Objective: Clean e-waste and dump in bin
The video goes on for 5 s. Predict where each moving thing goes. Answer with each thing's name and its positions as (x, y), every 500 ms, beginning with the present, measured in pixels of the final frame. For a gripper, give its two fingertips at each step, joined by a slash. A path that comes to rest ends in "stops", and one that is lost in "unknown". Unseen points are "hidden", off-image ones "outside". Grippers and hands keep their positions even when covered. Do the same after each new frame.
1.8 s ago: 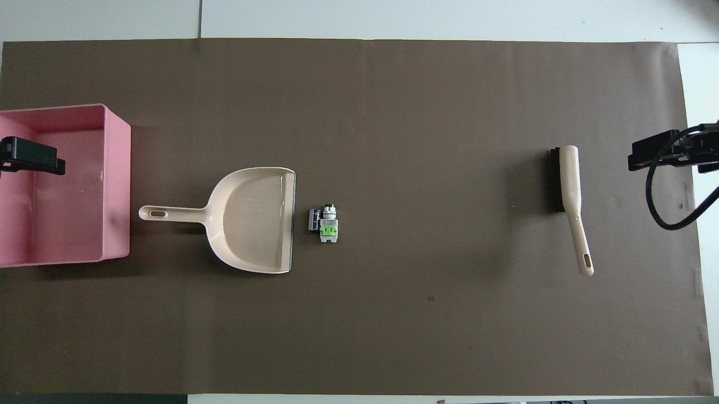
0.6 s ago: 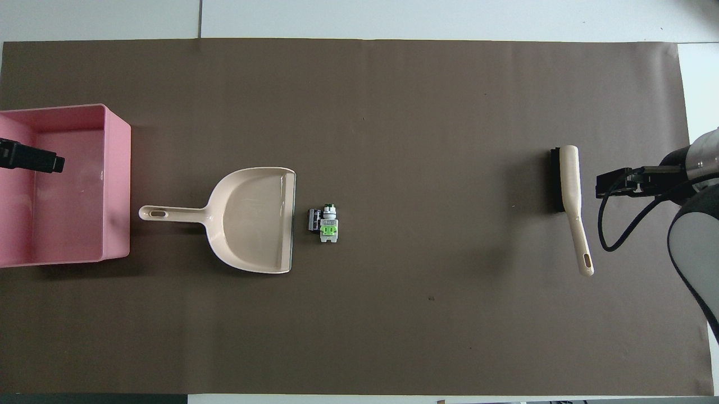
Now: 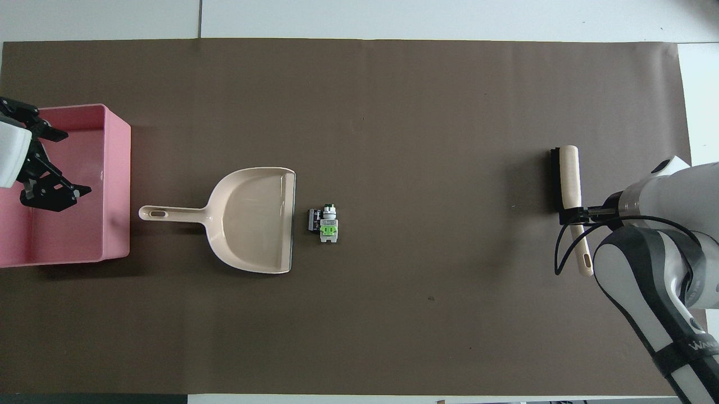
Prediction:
beige hand brush: (571, 204) (571, 204) (571, 204) (571, 204) (569, 204) (560, 201) (509, 200) (438, 213) (380, 229) (331, 244) (294, 250)
small black capacitor: (313, 220) (313, 220) (313, 220) (313, 220) (313, 220) (313, 220) (313, 220) (313, 220) (313, 220) (296, 219) (256, 216)
white, green and orange push-button switch: (329, 224) (329, 224) (329, 224) (329, 224) (329, 224) (329, 224) (329, 224) (329, 224) (329, 224) (309, 229) (275, 234)
robot's left gripper: (82, 188)/(61, 136) (98, 226)/(95, 175) (113, 221)/(113, 171) (170, 225)/(168, 182) (186, 232)/(184, 193) (192, 232)/(191, 197) (193, 221)/(192, 207) (176, 218)/(175, 203) (184, 220)/(184, 205) (187, 227)/(189, 212) (193, 229)/(194, 214)
robot's right gripper: (607, 219)/(563, 219) (602, 226)/(560, 228) (595, 228)/(560, 230) (589, 230)/(562, 232) (577, 233)/(565, 234) (574, 227)/(563, 228) (525, 221)/(513, 224) (458, 242)/(447, 245) (386, 256)/(375, 258) (351, 272)/(341, 275) (300, 278)/(289, 280)

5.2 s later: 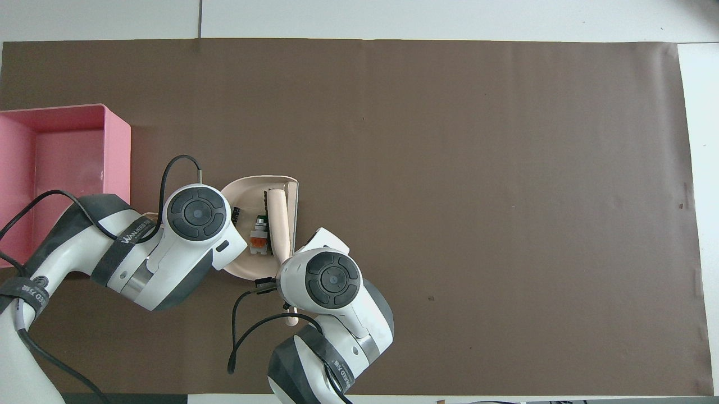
beige dustpan: (236, 227) (237, 223) (221, 219) (146, 196) (50, 181) (2, 186) (3, 187) (5, 186) (3, 184) (14, 182) (148, 198)
beige hand brush: (281, 249) (295, 253) (412, 226) (535, 199) (584, 198) (595, 204) (596, 210) stops
small black capacitor: (234, 215) (245, 215) (229, 211) (145, 189) (62, 174) hidden (12, 182) (45, 191) (98, 206) (98, 206) hidden
white, green and orange push-button switch: (259, 236) (259, 233) (243, 230) (175, 208) (79, 194) (13, 198) (19, 200) (29, 201) hidden hidden hidden
robot's left gripper: (193, 228)/(195, 214) (194, 223)/(196, 209) (184, 222)/(186, 208) (103, 201)/(104, 185) outside outside outside outside outside outside (94, 200)/(95, 183)
robot's right gripper: (290, 278)/(279, 280) (297, 283)/(285, 285) (414, 263)/(400, 263) (560, 229)/(547, 230) (602, 225)/(590, 226) (606, 233)/(594, 234) (607, 239)/(596, 240) (608, 239)/(596, 240) (629, 227)/(588, 232) (604, 202)/(555, 204) (605, 178)/(546, 176)

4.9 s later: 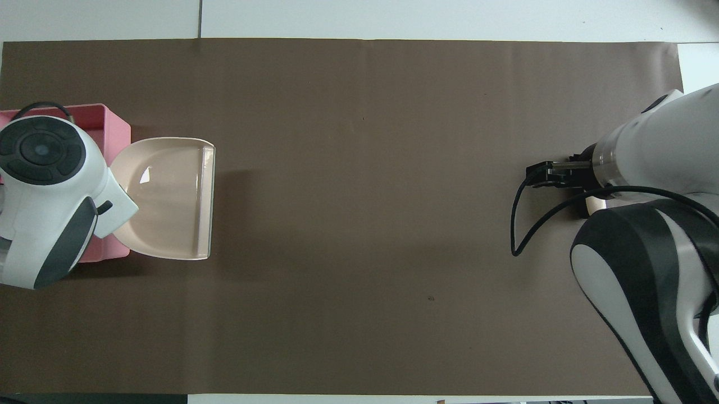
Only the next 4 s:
beige dustpan: (142, 196) (196, 207) (220, 210) (226, 211) stops
robot's left gripper: (76, 197)/(78, 179) (161, 213)/(163, 198) (172, 210)/(174, 195) (179, 208)/(182, 194) (178, 212)/(182, 185) (148, 223)/(138, 180) (139, 224)/(96, 205) (104, 187)/(49, 184) (56, 177)/outside
robot's right gripper: (592, 183)/(536, 181) (711, 183)/(641, 170) outside/(661, 169) (718, 183)/(653, 175) (707, 175)/(642, 169) stops

